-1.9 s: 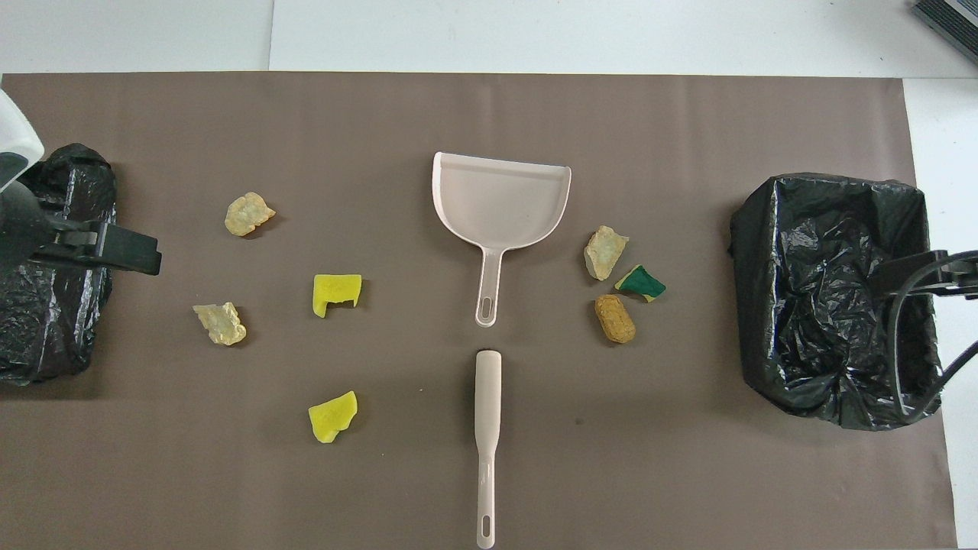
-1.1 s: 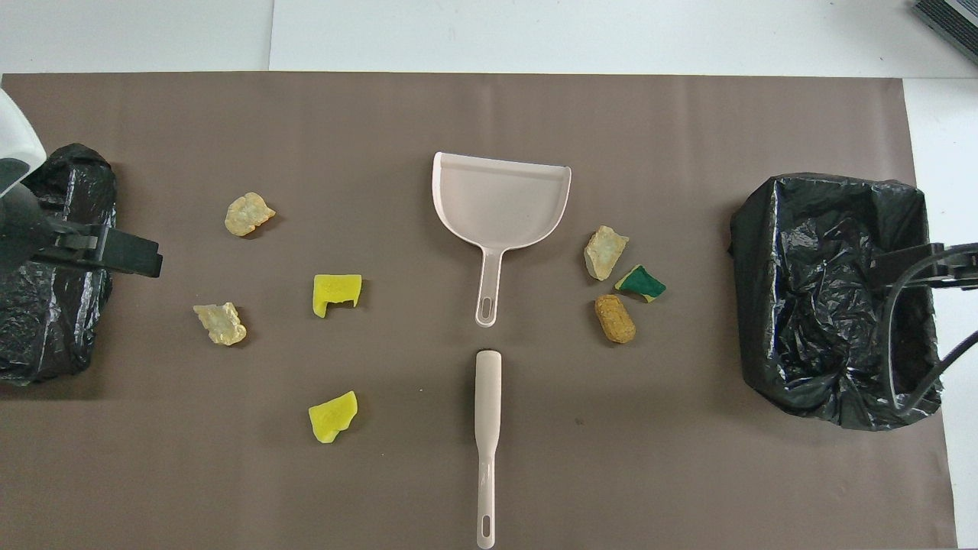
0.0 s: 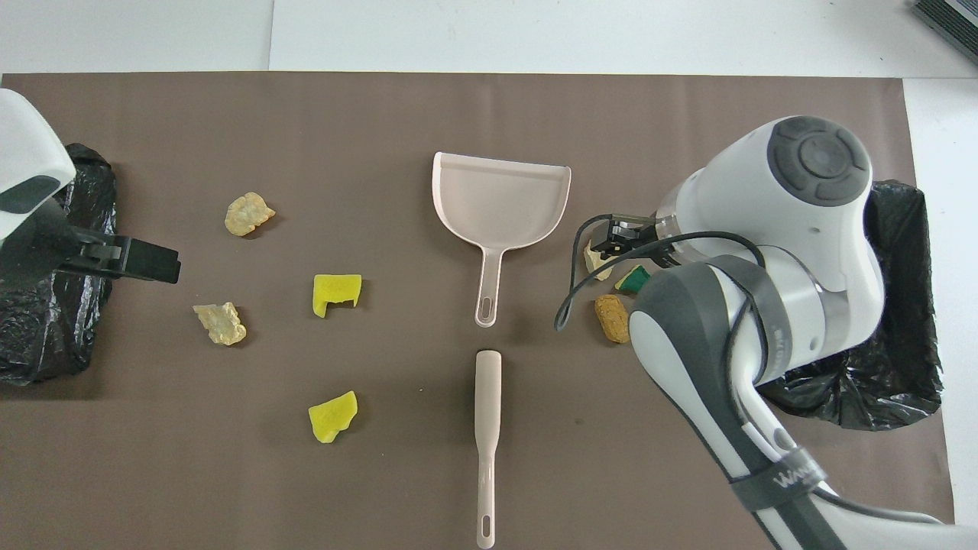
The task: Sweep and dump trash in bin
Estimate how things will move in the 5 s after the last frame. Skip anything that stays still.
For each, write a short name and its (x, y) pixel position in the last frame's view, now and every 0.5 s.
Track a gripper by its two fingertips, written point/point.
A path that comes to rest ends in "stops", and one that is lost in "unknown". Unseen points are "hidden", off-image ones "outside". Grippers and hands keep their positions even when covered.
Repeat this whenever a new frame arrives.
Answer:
beige dustpan: (498, 211) (498, 211) (498, 211) (498, 211) (498, 211) (498, 212) (508, 206) (514, 188) (550, 225) (507, 288) (483, 307)
beige hand brush: (487, 443) (487, 443) (487, 443) (487, 443) (487, 441) (486, 435) (451, 400) (362, 344) (285, 303) (239, 245) (217, 205)
yellow sponge piece: (336, 292) (336, 292) (336, 292) (336, 292) (336, 292) (336, 292) (336, 292) (336, 292) hidden (266, 295) (266, 295)
robot's left gripper: (170, 271)/(79, 261) (309, 331)/(232, 316) (419, 431)/(352, 411) (494, 495)/(433, 477) (509, 499)/(460, 486) (487, 483)/(469, 479) (439, 426)/(422, 427) (358, 368)/(343, 372) (305, 333)/(289, 340) (234, 273)/(217, 274) (183, 236)/(168, 228)
robot's right gripper: (663, 261)/(599, 248) (567, 267)/(510, 247) (528, 290)/(473, 274) (523, 291)/(469, 274) (518, 288)/(464, 270) (502, 286)/(479, 279) (502, 277)/(483, 275) (583, 253)/(563, 258) (633, 280)/(621, 297) (585, 309)/(580, 327) (565, 309)/(562, 328)

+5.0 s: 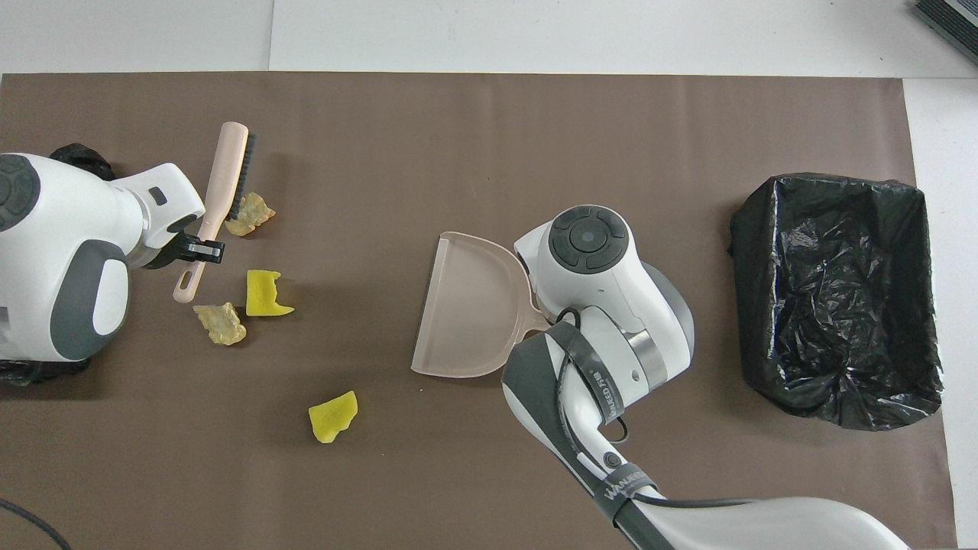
beige dustpan: (483, 307) (481, 309) (480, 310) (482, 311) (486, 317) (487, 327) stops
beige hand brush: (217, 206) (215, 217) (238, 268) (219, 306) (153, 338) (172, 367) (282, 365) (395, 364) (410, 382) (330, 439) (311, 462)
tan food scrap: (249, 214) (253, 229) (280, 268) (309, 293) (309, 293) (309, 293) (361, 281) (419, 268) (414, 275) stops
tan and orange food scrap: (220, 322) (220, 322) (220, 322) (220, 322) (220, 322) (220, 322) (318, 322) (427, 322) (448, 325) (431, 325) (429, 325)
yellow sponge piece: (266, 295) (266, 295) (277, 315) (292, 342) (292, 342) (292, 342) (361, 360) (439, 379) (501, 321) stops
robot's left gripper: (184, 235)/(169, 228) (174, 267)/(163, 255) (228, 317)/(216, 306) (214, 347)/(196, 342) (128, 385)/(108, 388) (202, 405)/(183, 410) (316, 386)/(299, 389) (407, 406)/(390, 405) (416, 424)/(399, 424) (335, 478)/(316, 483) (330, 514)/(313, 525)

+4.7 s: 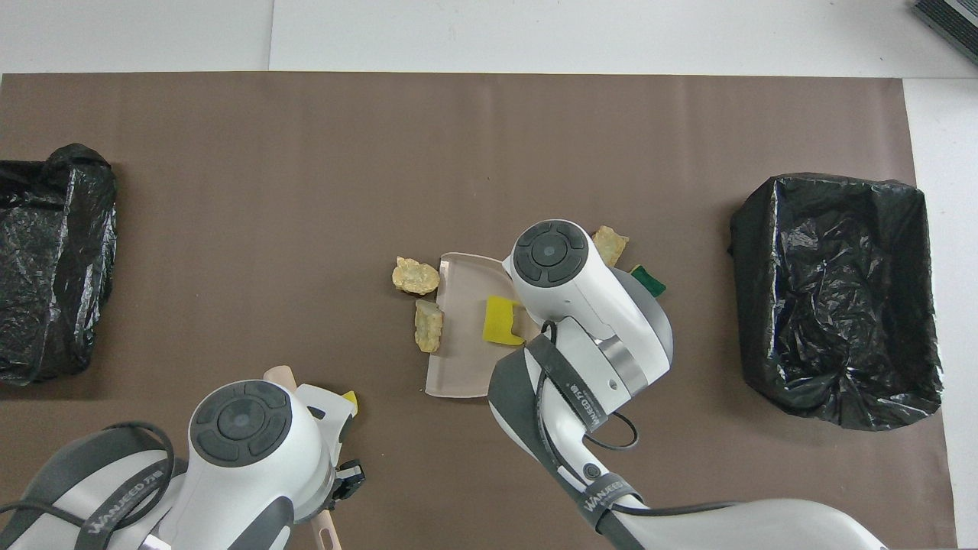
beige dustpan: (487, 327) (487, 327) (487, 327) (488, 327) (489, 327) (489, 326) (492, 320) (514, 262) (647, 210) (833, 220) (947, 256)
beige hand brush: (306, 461) (315, 463) (376, 380) (402, 375) (428, 370) (406, 376) (368, 365) (365, 376) (421, 454) (432, 474) (432, 472)
tan food scrap: (416, 277) (416, 277) (416, 277) (447, 280) (477, 283) (468, 283) (471, 277) (498, 215) (635, 156) (814, 160) (927, 206)
tan and orange food scrap: (429, 325) (429, 325) (431, 324) (469, 315) (506, 306) (508, 305) (509, 301) (535, 248) (668, 202) (846, 210) (960, 245)
yellow sponge piece: (501, 321) (501, 321) (501, 321) (508, 327) (515, 333) (511, 339) (512, 335) (530, 286) (664, 243) (844, 256) (961, 291)
yellow sponge piece: (332, 416) (332, 416) hidden hidden (472, 341) (463, 345) (463, 339) (478, 282) (607, 239) (793, 261) (916, 303)
robot's left gripper: (327, 500)/(308, 508) (345, 495)/(329, 505) (403, 411)/(388, 419) (437, 404)/(421, 403) (425, 411)/(409, 407) (404, 418)/(388, 415) (366, 406)/(349, 405) (368, 419)/(351, 420) (428, 503)/(411, 503) (441, 523)/(424, 524) (445, 499)/(404, 501)
robot's right gripper: (575, 323)/(573, 343) (576, 323)/(573, 343) (576, 323)/(574, 343) (576, 323)/(574, 343) (576, 323)/(574, 343) (577, 323)/(574, 343) (580, 319)/(577, 338) (603, 282)/(597, 301) (749, 242)/(743, 263) (946, 256)/(942, 278) outside

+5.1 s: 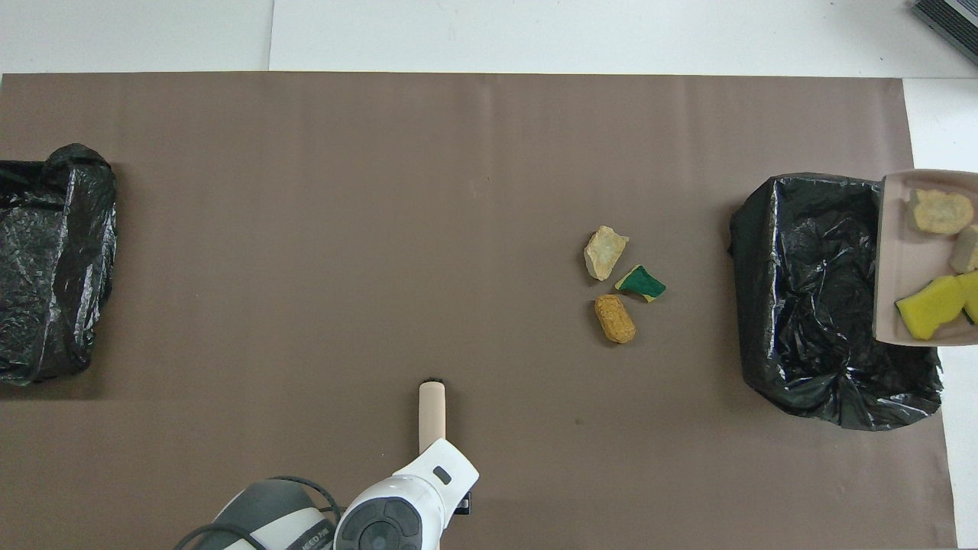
beige dustpan: (960, 260) (954, 269) (957, 270) (957, 268) (962, 265) (933, 228) (840, 198) (736, 200) (595, 207) (485, 221) (445, 232)
tan food scrap: (940, 211) (920, 226) (836, 249) (851, 241) (853, 240) (853, 240) hidden hidden (853, 240) stops
tan and orange food scrap: (972, 249) (957, 257) (901, 278) (833, 297) (825, 299) (825, 299) (825, 299) hidden (825, 299) stops
yellow sponge piece: (973, 295) (965, 298) (951, 309) (882, 309) (874, 287) (877, 285) (877, 286) hidden (877, 286) stops
yellow sponge piece: (929, 307) (920, 319) (873, 319) (882, 326) (883, 328) (883, 328) hidden hidden (883, 328) stops
robot's left gripper: (447, 494)/(401, 496) (405, 410)/(338, 406) (265, 313)/(180, 305) (178, 286)/(81, 277) (111, 285)/(14, 275) (88, 287)/outside (90, 287)/outside (88, 287)/outside (88, 288)/outside (77, 287)/outside (73, 287)/outside
robot's right gripper: outside outside outside outside outside outside (952, 263)/(929, 282) (813, 284)/(786, 295) (604, 301)/(580, 302) (489, 302)/(467, 301) (445, 309)/(425, 308)

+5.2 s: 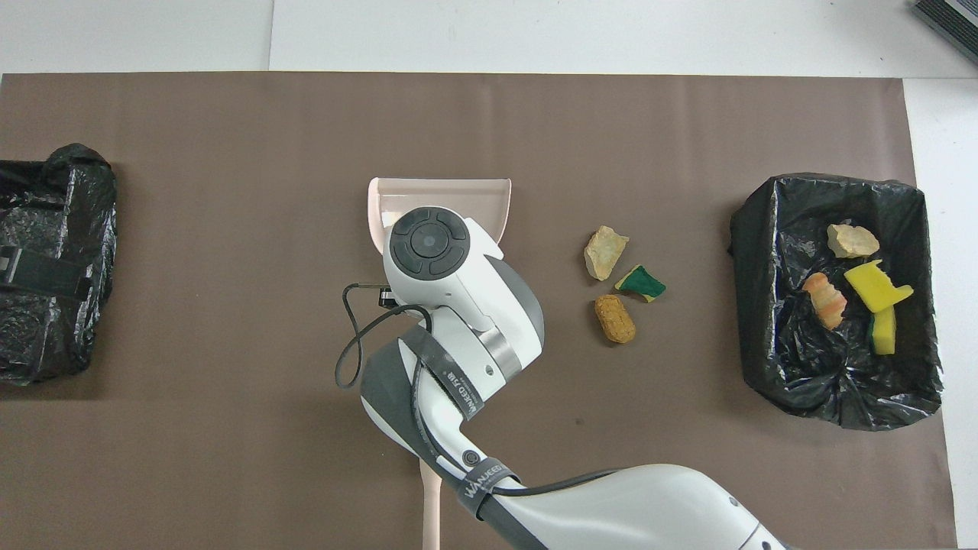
beige dustpan: (439, 234) (436, 237) (436, 237) (436, 237) (436, 237) (436, 237) (436, 237) (439, 235) (431, 217) (432, 227) (451, 250)
beige hand brush: (432, 472) (432, 472) (432, 472) (432, 472) (432, 472) (432, 472) (435, 473) (452, 473) (539, 442) (641, 370) (669, 341)
robot's left gripper: (73, 287)/outside (73, 287)/outside (73, 287)/outside (74, 287)/outside (234, 263)/(150, 249) (406, 280)/(343, 267) (460, 300)/(406, 290) (446, 295)/(424, 293) (415, 277)/(396, 272) (375, 269)/(364, 253) (387, 284)/(382, 265)
robot's right gripper: (441, 310)/(421, 308) (448, 310)/(415, 311) (515, 329)/(450, 333) (483, 432)/(415, 440) (476, 507)/(414, 515) (466, 529)/(406, 535) (451, 531)/(428, 532) (454, 534)/(438, 534) (555, 514)/(536, 515) (670, 420)/(651, 423) (720, 375)/(702, 379)

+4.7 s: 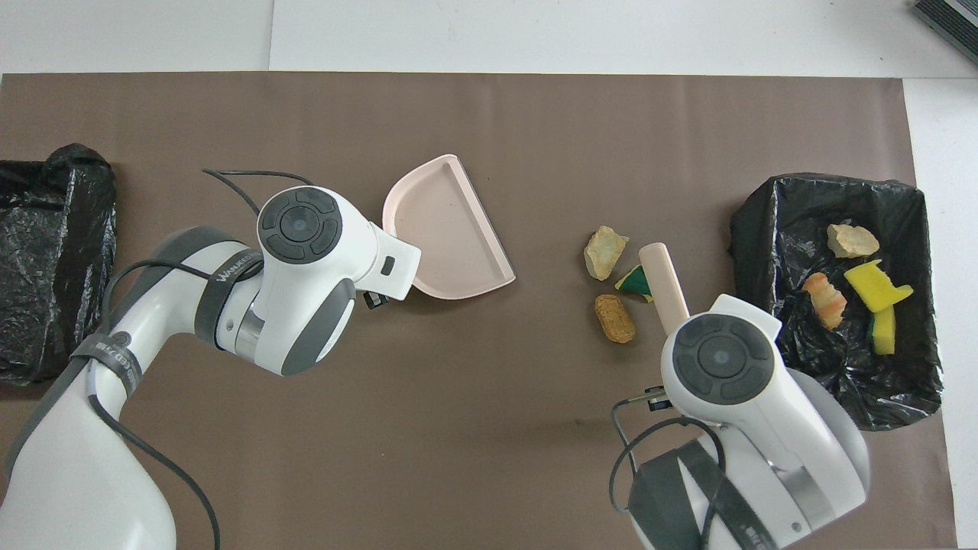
beige dustpan: (436, 235) (462, 260) (487, 284) (473, 306) (459, 313) (446, 307) (438, 304) (431, 303) (426, 302) (415, 299) (361, 281)
beige hand brush: (680, 339) (662, 342) (643, 345) (571, 359) (549, 365) (607, 333) (669, 283) (600, 311) (528, 348) (508, 369) (552, 391)
pale tan chunk: (605, 252) (603, 251) (600, 249) (590, 247) (588, 247) (588, 247) (588, 247) (536, 285) (479, 312) (435, 321) (379, 301)
green and yellow sponge piece: (640, 283) (623, 285) (606, 287) (538, 300) (493, 312) (469, 306) (458, 304) (449, 303) hidden hidden (349, 257)
orange-brown nugget: (614, 318) (610, 320) (606, 322) (536, 348) (503, 360) (489, 351) (482, 343) (478, 338) (451, 342) (415, 343) (351, 328)
robot's left gripper: (371, 272)/(363, 254) (402, 297)/(398, 278) (413, 301)/(411, 282) (399, 315)/(400, 296) (380, 320)/(381, 301) (365, 314)/(365, 294) (357, 319)/(355, 300) (349, 327)/(344, 308) (346, 331)/(341, 312) (337, 324)/(333, 305) (285, 302)/(283, 282)
robot's right gripper: (709, 389)/(690, 393) (715, 367)/(699, 370) (664, 386)/(648, 387) (589, 403)/(573, 404) (546, 421)/(529, 421) (625, 394)/(607, 396) (718, 308)/(702, 315) (628, 343)/(614, 349) (531, 413)/(516, 418) (531, 421)/(515, 426) (585, 443)/(566, 443)

